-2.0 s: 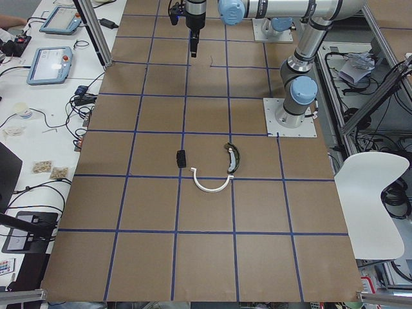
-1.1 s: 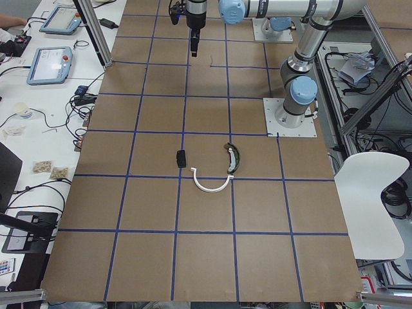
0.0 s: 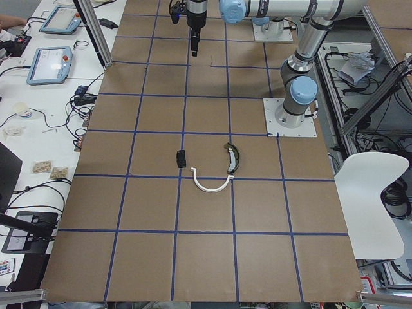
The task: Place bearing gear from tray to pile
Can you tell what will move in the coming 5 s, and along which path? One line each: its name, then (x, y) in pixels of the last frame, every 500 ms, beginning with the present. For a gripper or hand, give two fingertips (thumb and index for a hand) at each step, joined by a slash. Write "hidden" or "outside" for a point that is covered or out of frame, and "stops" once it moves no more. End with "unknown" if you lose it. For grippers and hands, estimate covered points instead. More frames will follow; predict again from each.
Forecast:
human hand: (26, 24)/(29, 23) (14, 26)/(13, 23) (6, 28)/(3, 23) (6, 27)/(4, 23) (6, 27)/(4, 23) (5, 27)/(3, 23) (4, 28)/(2, 23) (9, 27)/(9, 23) (17, 25)/(19, 23) (26, 24)/(29, 23) (26, 24)/(29, 23)
robot's right gripper: outside outside outside outside outside outside outside outside outside outside (184, 25)/(183, 23)

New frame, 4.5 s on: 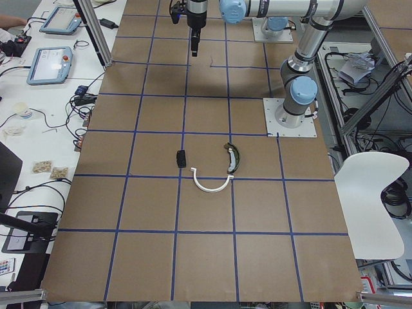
human hand: (26, 24)/(29, 23) (26, 24)/(29, 23) (26, 24)/(29, 23) (26, 24)/(29, 23) (26, 24)/(29, 23) (21, 25)/(23, 23) (14, 26)/(14, 23) (7, 28)/(5, 24) stops
robot's left gripper: (195, 57)/(196, 44) (195, 58)/(196, 45) (194, 58)/(195, 45) (193, 62)/(195, 49) (189, 65)/(190, 52) (183, 61)/(185, 49) (184, 66)/(187, 54) (188, 70)/(191, 59) (190, 72)/(194, 62) (191, 72)/(194, 64) (191, 72)/(194, 65)
robot's right gripper: outside (184, 26)/(183, 24) (189, 56)/(188, 54) (186, 54)/(184, 49) (185, 19)/(179, 13) outside outside outside outside stops

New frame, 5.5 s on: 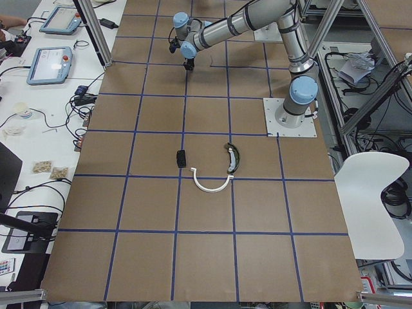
small black bearing gear: (190, 68) (188, 66) (183, 86) (177, 107) (191, 137) (203, 165) stops
small black bearing gear: hidden hidden hidden hidden hidden (191, 58) (191, 63) (191, 68) stops
human hand: (4, 28)/(2, 23) (24, 24)/(27, 23) stops
robot's left gripper: (191, 72)/(193, 67) (190, 69)/(191, 66) (180, 75)/(181, 72) (180, 112)/(181, 108) (200, 148)/(200, 143) (208, 164)/(208, 159) (207, 165)/(207, 160) (204, 164)/(205, 154) (192, 149)/(195, 132) (180, 98)/(184, 84) (182, 73)/(187, 62)
robot's right gripper: outside outside outside outside (189, 34)/(188, 31) (191, 59)/(190, 57) (188, 59)/(187, 55) (185, 25)/(184, 17) outside outside outside

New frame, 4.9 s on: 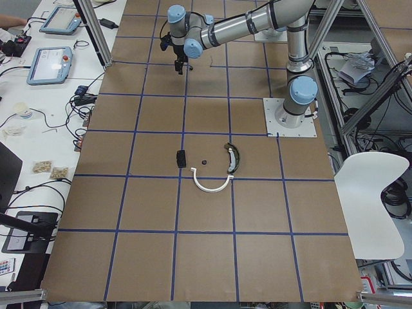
small black bearing gear: (191, 68) (191, 68) (191, 68) (191, 68) (191, 68) (189, 73) (182, 86) (175, 100) (183, 127) (195, 153) (199, 156)
human hand: (26, 24)/(29, 23) (26, 24)/(29, 23) (26, 24)/(29, 23) (26, 24)/(29, 23) (26, 24)/(29, 23) (23, 25)/(27, 24) (17, 28)/(21, 28) (11, 31)/(15, 31) (10, 34)/(15, 34) (13, 36)/(18, 35) (14, 36)/(20, 34)
robot's left gripper: (181, 75)/(186, 64) (186, 70)/(191, 59) (188, 72)/(193, 62) (189, 72)/(193, 65) (190, 72)/(193, 66) (191, 71)/(193, 67) (188, 68)/(190, 66) (175, 89)/(176, 86) (182, 130)/(183, 126) (198, 152)/(199, 148) (202, 155)/(202, 150)

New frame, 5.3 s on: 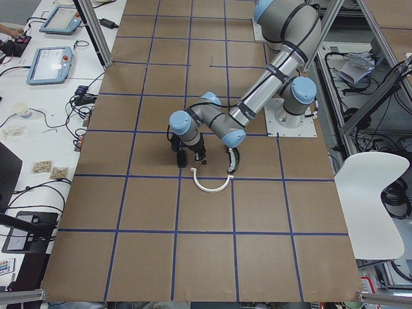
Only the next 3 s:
robot's left gripper: (204, 156)/(204, 151) (205, 157)/(205, 152) (205, 158)/(205, 153) (200, 161)/(200, 145) (188, 126)/(187, 109) (190, 76)/(190, 61) (197, 57)/(198, 44)

